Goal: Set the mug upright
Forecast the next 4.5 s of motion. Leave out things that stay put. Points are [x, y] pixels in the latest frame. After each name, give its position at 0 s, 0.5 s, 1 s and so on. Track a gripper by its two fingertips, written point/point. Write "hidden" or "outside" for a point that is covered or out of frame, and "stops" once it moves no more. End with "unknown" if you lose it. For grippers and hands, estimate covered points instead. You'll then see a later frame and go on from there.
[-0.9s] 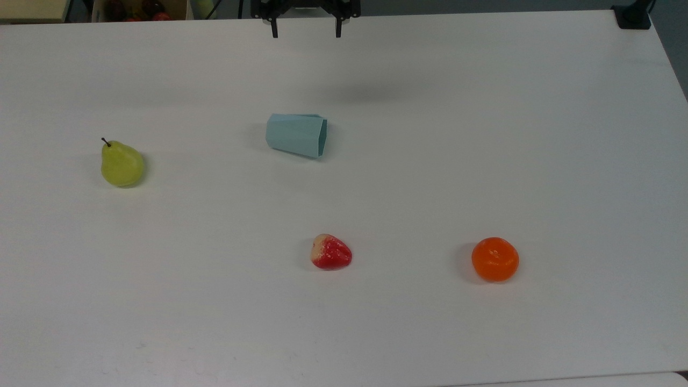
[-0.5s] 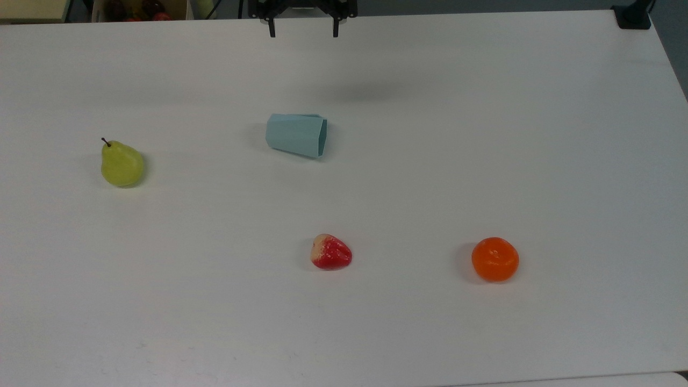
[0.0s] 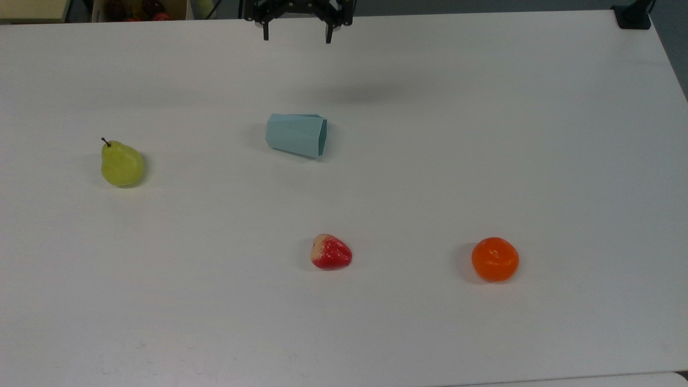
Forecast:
teal hexagonal mug: [297, 135] [297, 135] [296, 135] [288, 132] [281, 124] [300, 120] [353, 134] [365, 140] stops
robot gripper: [265, 40]/[328, 43] [288, 83]/[338, 94] [288, 111]/[325, 127] [278, 121]/[302, 134] [269, 117]/[285, 124] [284, 116]/[297, 119] [335, 141]/[348, 137] [344, 153]/[361, 144] [328, 145]/[364, 134] [281, 84]/[338, 82]

